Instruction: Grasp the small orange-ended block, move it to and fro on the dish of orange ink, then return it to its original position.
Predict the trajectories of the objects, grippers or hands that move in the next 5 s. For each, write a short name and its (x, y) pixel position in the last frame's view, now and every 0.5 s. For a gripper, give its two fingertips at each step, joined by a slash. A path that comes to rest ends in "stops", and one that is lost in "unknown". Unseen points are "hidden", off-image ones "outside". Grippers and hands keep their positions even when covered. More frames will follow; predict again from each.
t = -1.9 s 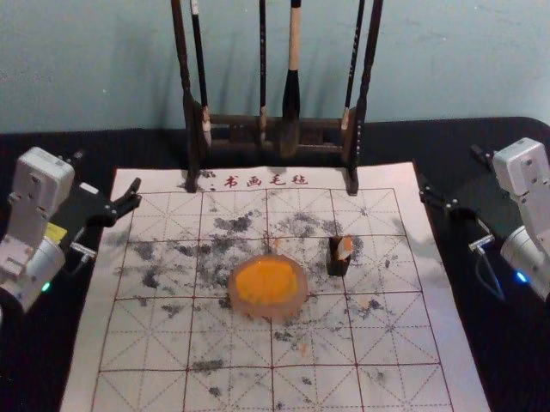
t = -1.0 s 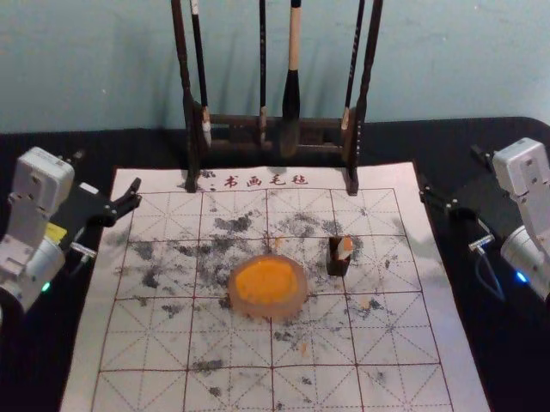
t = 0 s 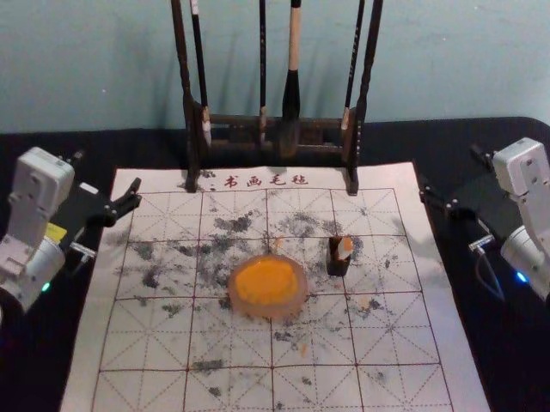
robot's right gripper: (422, 175)/(472, 147) (422, 175)/(472, 147) (419, 198)/(469, 171) (390, 269)/(435, 235) (356, 277)/(400, 243) (333, 268)/(378, 237) (325, 255)/(371, 227) (324, 254)/(370, 227) (326, 252)/(366, 228) (337, 245)/(356, 234) (344, 243)/(352, 238)

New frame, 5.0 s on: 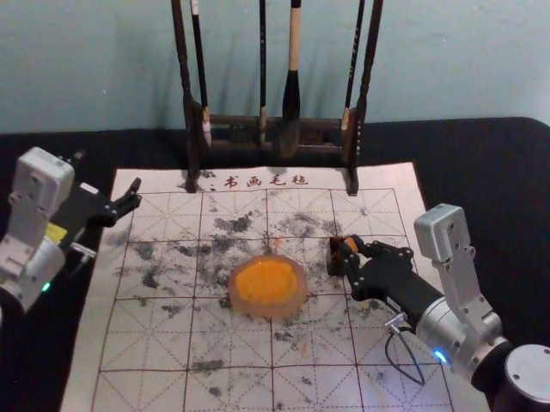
small orange ink block: (344, 254) (344, 253) (351, 239) (362, 216) (346, 199) (303, 215) (282, 236) (272, 245) (268, 250) (267, 254) (268, 256)
robot's right gripper: (344, 243)/(352, 238) (344, 243)/(352, 238) (347, 232)/(355, 228) (363, 203)/(371, 198) (346, 185)/(352, 180) (301, 200)/(306, 194) (278, 222)/(283, 216) (265, 231)/(269, 225) (261, 234)/(265, 227) (262, 239)/(266, 232) (263, 241)/(267, 234)

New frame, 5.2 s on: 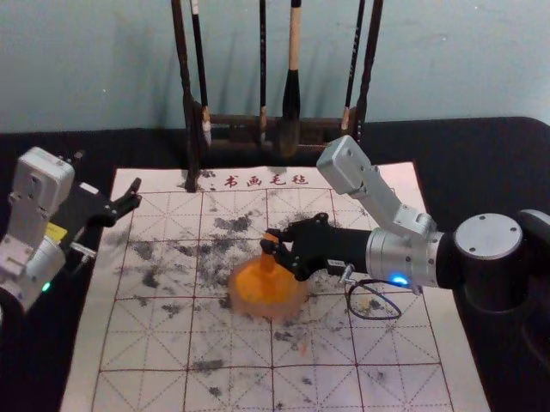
small orange ink block: (269, 256) (275, 257) (273, 266) (271, 276) (264, 280) (259, 270) (259, 259) (270, 253) (280, 250) (285, 259) (283, 270)
robot's right gripper: (263, 240)/(268, 233) (269, 242)/(273, 235) (274, 250)/(278, 242) (270, 262)/(273, 254) (259, 266)/(263, 259) (251, 257)/(256, 250) (256, 245)/(260, 238) (270, 238)/(275, 232) (277, 235)/(282, 228) (284, 244)/(288, 238) (281, 257)/(285, 250)

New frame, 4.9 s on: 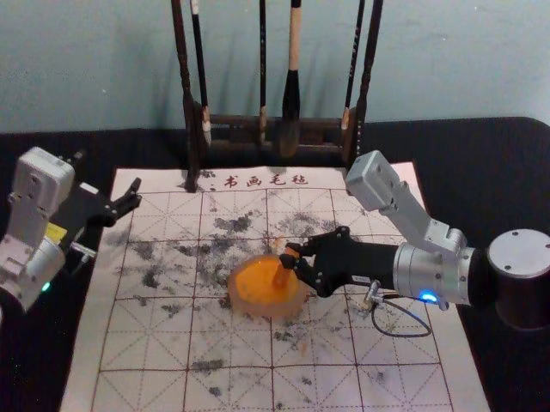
small orange ink block: (285, 268) (276, 280) (266, 281) (258, 273) (262, 264) (268, 256) (276, 255) (283, 260) (283, 268) (277, 273) (271, 279)
robot's right gripper: (283, 255)/(287, 248) (273, 265)/(277, 257) (262, 267)/(266, 259) (255, 259)/(259, 251) (258, 249)/(262, 242) (265, 242)/(269, 235) (274, 240)/(279, 234) (282, 246)/(286, 239) (284, 256)/(289, 249) (280, 261)/(284, 254) (271, 265)/(275, 258)

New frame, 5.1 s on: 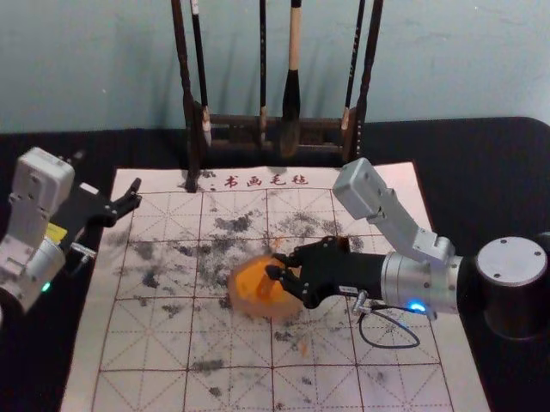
small orange ink block: (270, 280) (262, 278) (260, 271) (261, 264) (267, 256) (277, 249) (309, 222) (336, 202) (347, 215) (352, 225) (351, 232)
robot's right gripper: (268, 266)/(272, 258) (260, 266)/(264, 258) (257, 257)/(261, 250) (259, 251)/(263, 244) (266, 242)/(270, 235) (272, 240)/(276, 234) (297, 206)/(302, 200) (345, 186)/(351, 181) (357, 201)/(363, 196) (353, 212)/(359, 207) (351, 218)/(357, 213)

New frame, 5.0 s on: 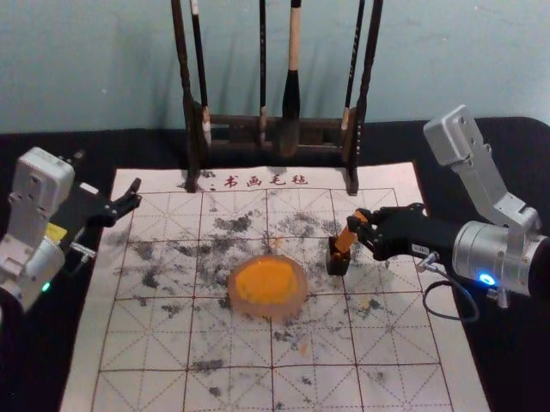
small orange ink block: (351, 232) (352, 236) (350, 240) (348, 246) (345, 251) stops
robot's right gripper: (351, 218)/(357, 213) (352, 222)/(358, 217) (352, 226)/(358, 221) (347, 235)/(353, 230) (345, 237)/(351, 232) (339, 240)/(354, 228) (329, 247)/(363, 221) (333, 217)/(373, 188) (382, 200)/(431, 180) stops

